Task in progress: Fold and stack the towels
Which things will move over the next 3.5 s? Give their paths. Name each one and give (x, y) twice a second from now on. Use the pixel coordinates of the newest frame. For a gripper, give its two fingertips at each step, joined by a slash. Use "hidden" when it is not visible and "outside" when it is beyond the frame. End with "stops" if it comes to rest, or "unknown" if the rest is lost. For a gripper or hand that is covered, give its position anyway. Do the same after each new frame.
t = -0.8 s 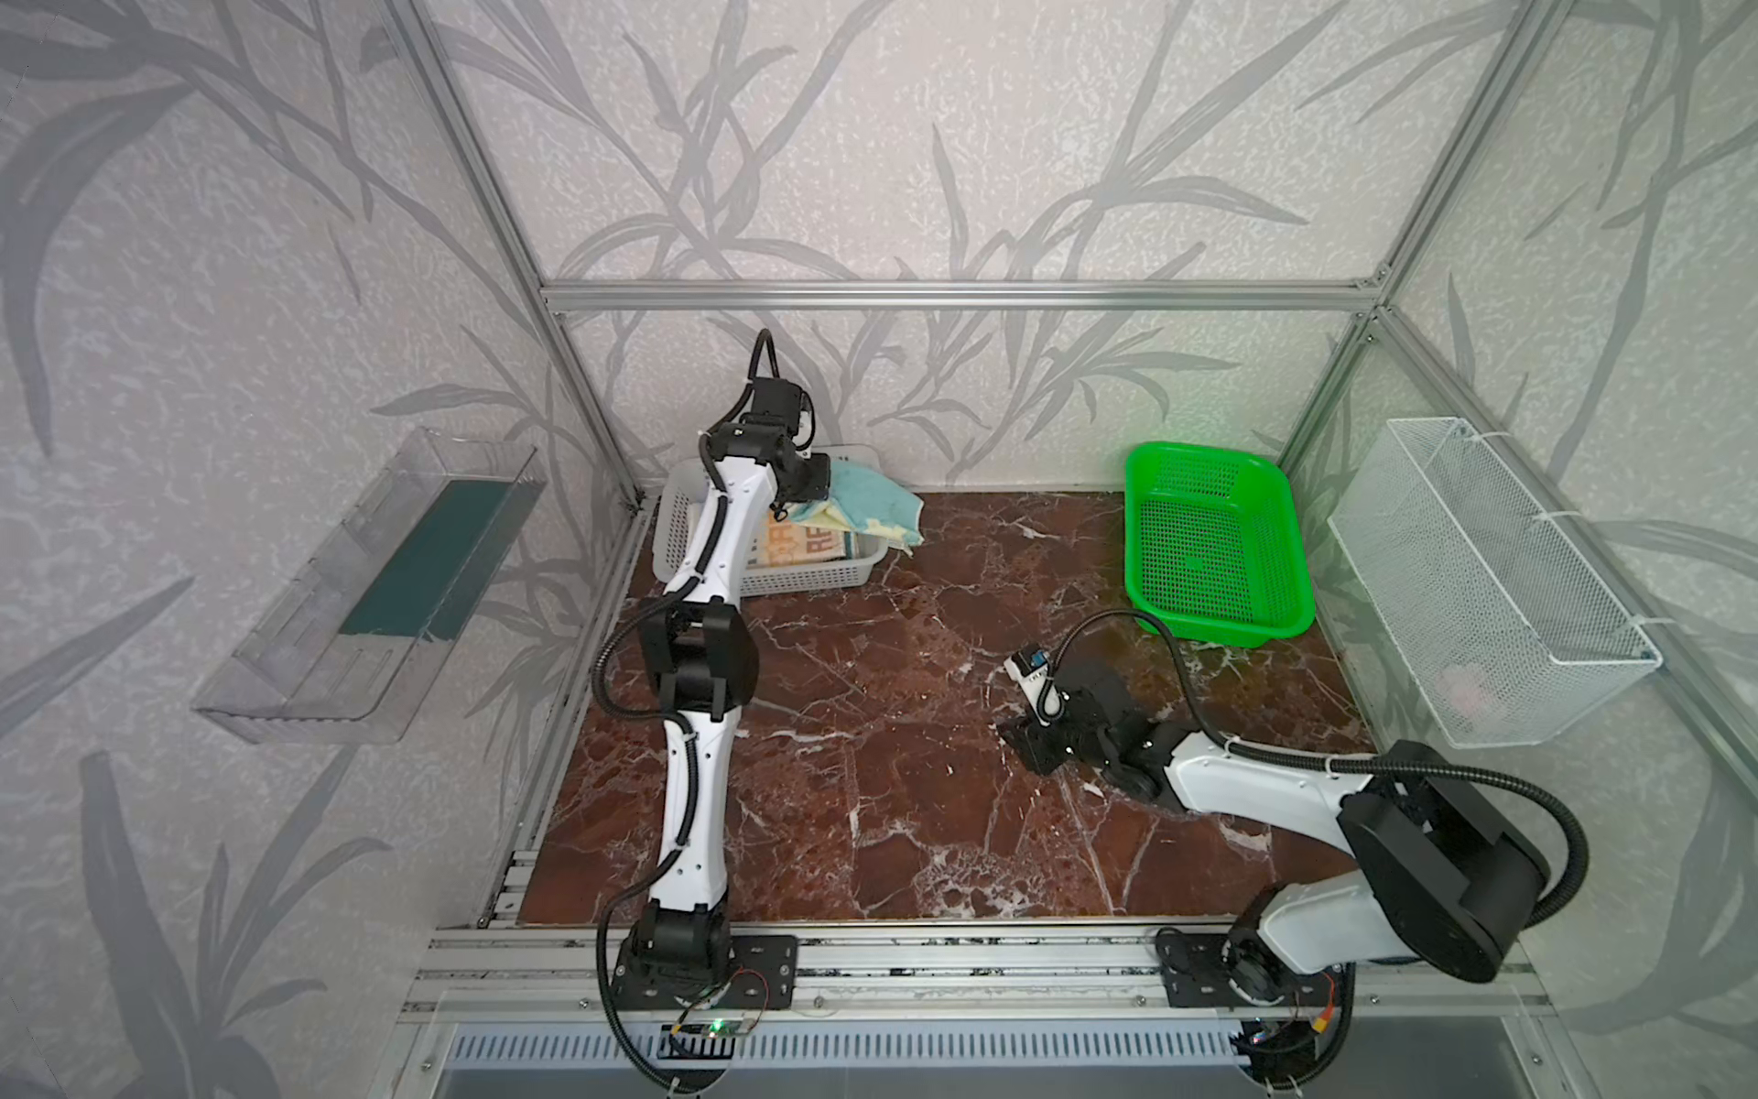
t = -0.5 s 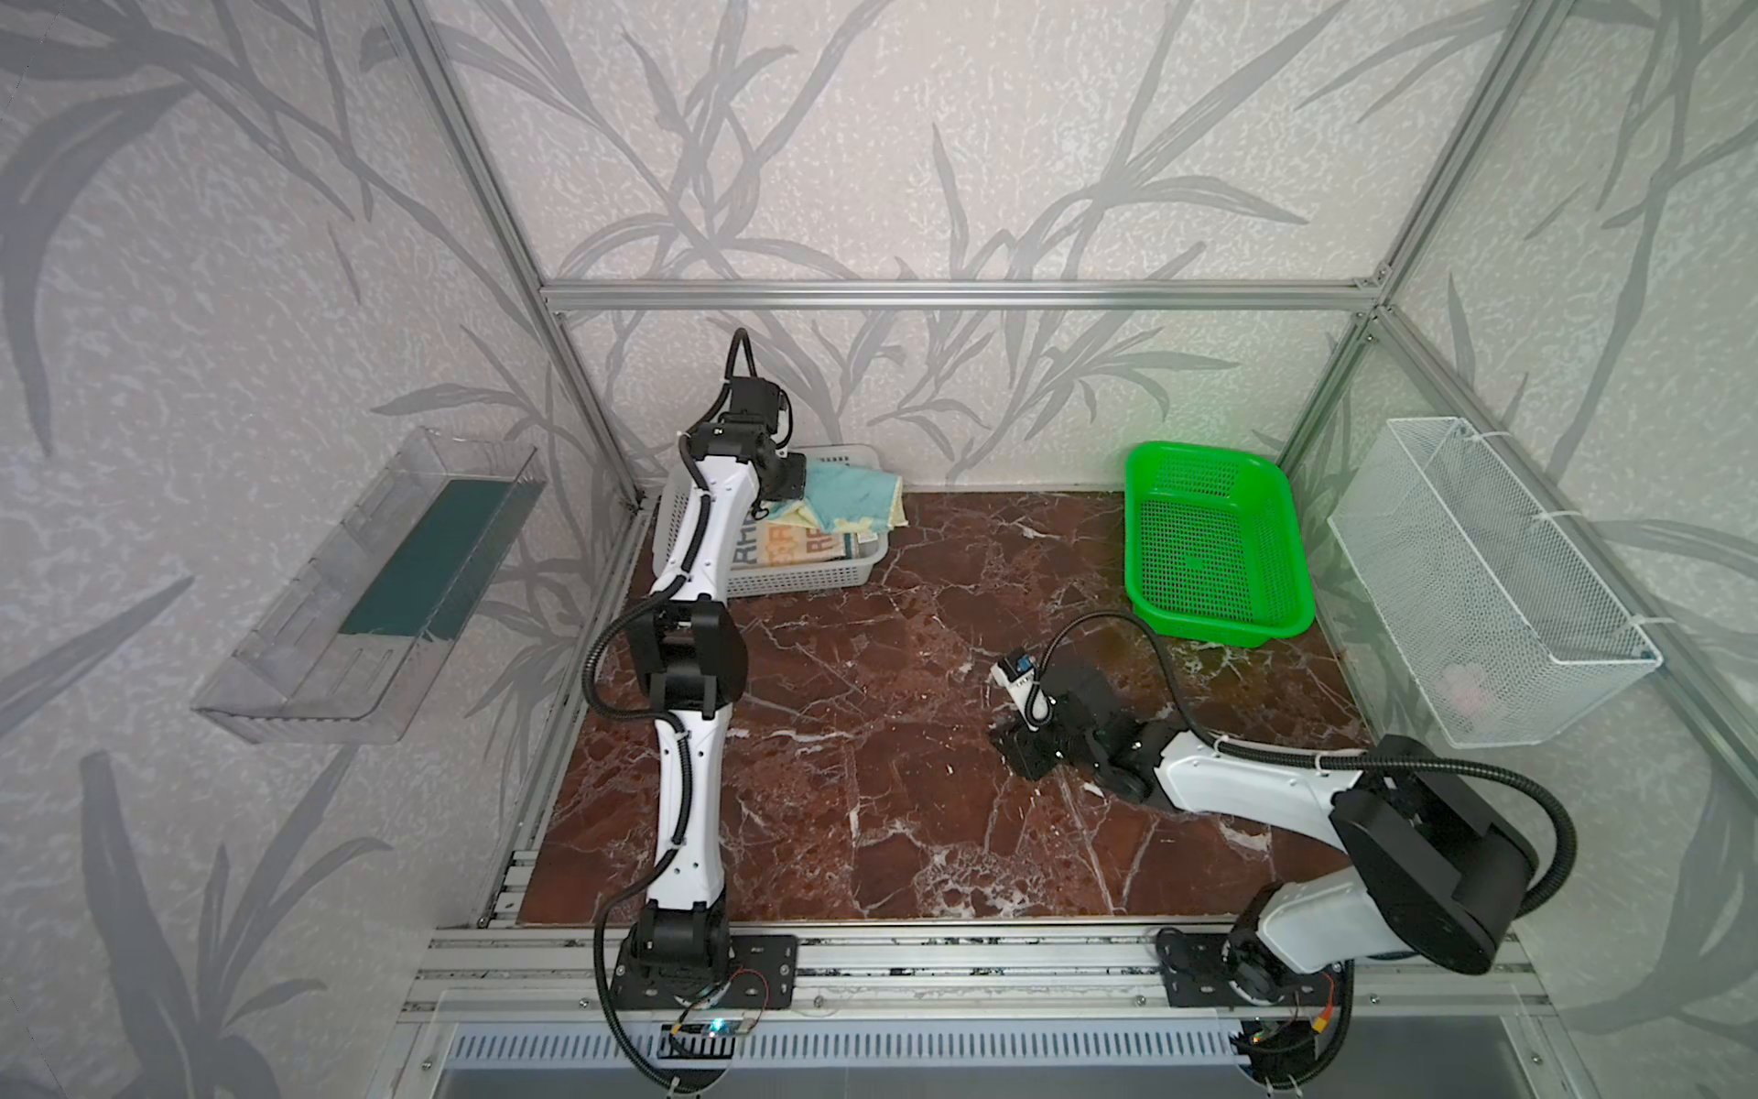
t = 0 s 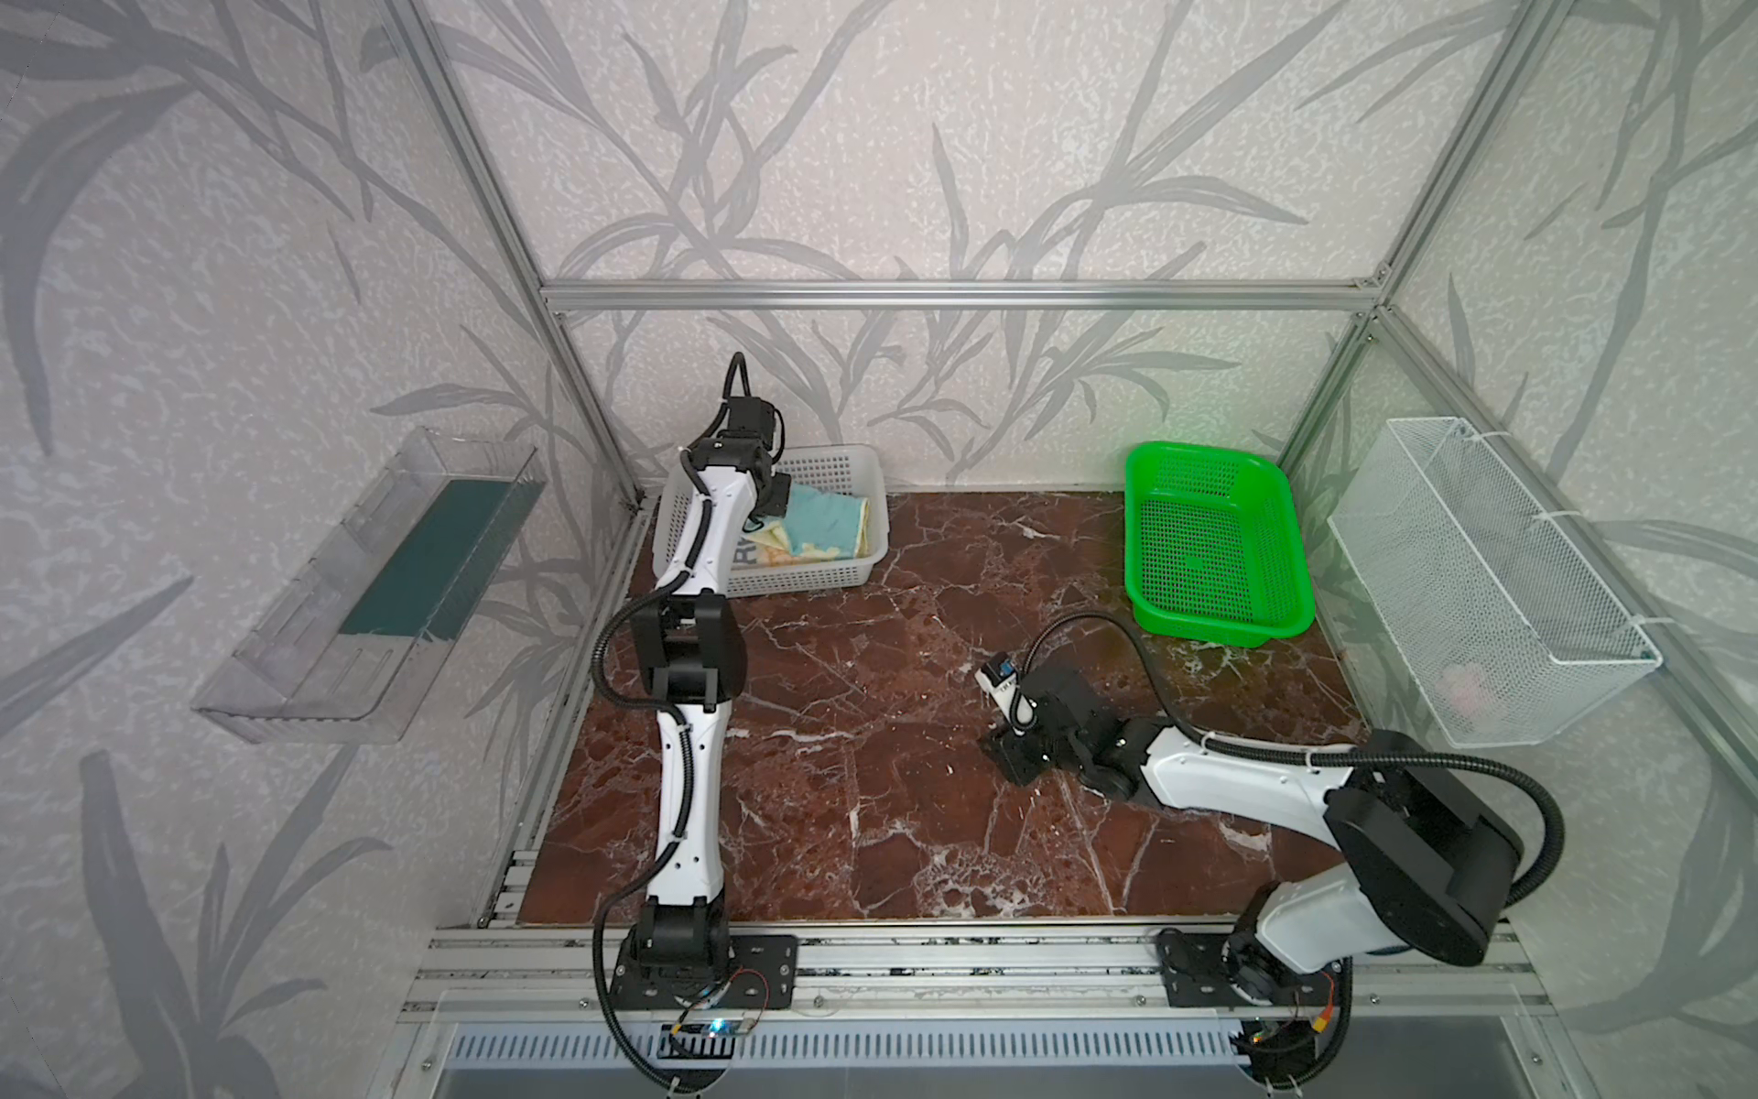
folded blue and yellow towel: (810, 522) (797, 525) (788, 526) stops
robot's left gripper: (755, 501)/(757, 501) (741, 509)/(742, 509) (701, 502)/(744, 512) (702, 506)/(745, 514) (712, 530)/(768, 529) (685, 632)/(754, 622) (679, 680)/(748, 665) (686, 651)/(754, 641)
robot's right gripper: (979, 744)/(1004, 724) (968, 747)/(993, 726) (966, 752)/(990, 730) (963, 752)/(987, 729) (978, 723)/(1019, 686) (1093, 672)/(1159, 654) (1124, 665)/(1189, 653) (1124, 651)/(1188, 642)

